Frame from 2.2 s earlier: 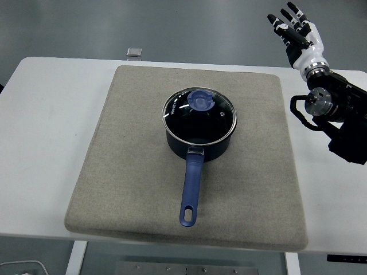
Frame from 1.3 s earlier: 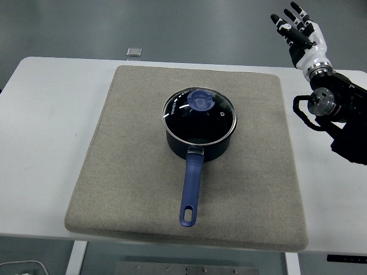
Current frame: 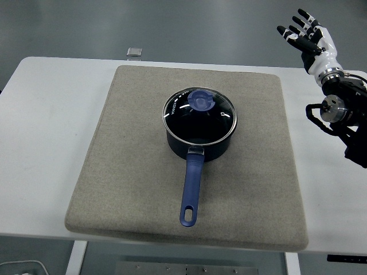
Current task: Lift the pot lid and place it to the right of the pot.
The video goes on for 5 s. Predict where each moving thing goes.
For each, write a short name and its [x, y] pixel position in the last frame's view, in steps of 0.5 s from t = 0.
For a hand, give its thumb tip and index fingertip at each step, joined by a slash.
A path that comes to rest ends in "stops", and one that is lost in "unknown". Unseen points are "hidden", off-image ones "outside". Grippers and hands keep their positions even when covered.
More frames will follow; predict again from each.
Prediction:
white and black robot hand: [279, 28]/[299, 10] [287, 13]/[307, 1] [282, 5]/[291, 0] [252, 30]/[238, 2] [225, 63]/[199, 17] [215, 87]/[187, 44] [211, 109]/[180, 72] [218, 115]/[182, 83] [218, 107]/[181, 77] [215, 102]/[181, 70] [213, 103]/[178, 70]

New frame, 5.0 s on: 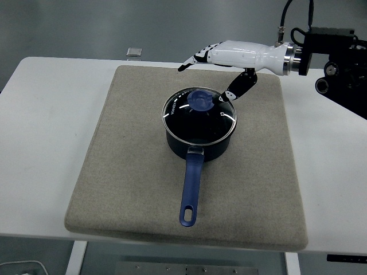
white and black robot hand: [213, 103]/[178, 70] [218, 107]/[180, 79] [221, 109]/[182, 84] [221, 110]/[180, 88] [222, 114]/[180, 92] [222, 115]/[181, 94] [218, 114]/[177, 92] [215, 114]/[175, 92] [212, 116]/[174, 96] [207, 115]/[181, 103] [208, 116]/[182, 104]

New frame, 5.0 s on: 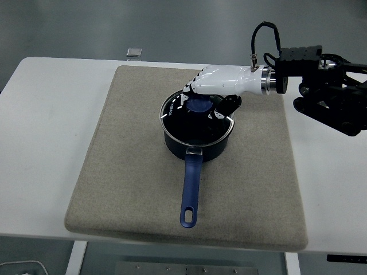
glass pot lid with blue knob: [197, 117] [196, 115] [195, 111] [203, 87] [222, 61] [245, 55] [266, 72] [277, 94] [277, 104] [274, 111] [271, 114]
white and black robot hand: [208, 116]/[182, 104] [207, 113]/[181, 102] [206, 109]/[180, 97] [211, 86]/[190, 74] [226, 60]/[211, 48] [248, 54]/[234, 43] [268, 71]/[255, 60] [279, 93]/[266, 83] [278, 103]/[267, 92] [276, 109]/[265, 99] [273, 114]/[262, 100]

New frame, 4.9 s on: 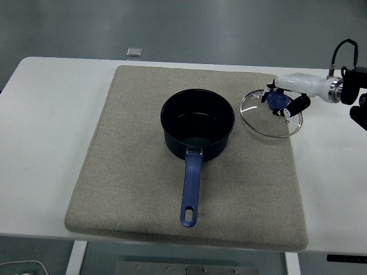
white and black robot hand: [273, 113]/[263, 101] [274, 116]/[258, 95] [284, 103]/[266, 82] [263, 77]/[243, 54] outside [290, 0]/[307, 0] [274, 11]/[287, 0] [272, 12]/[285, 0] [279, 11]/[291, 1] [286, 18]/[298, 3] [288, 19]/[300, 5]

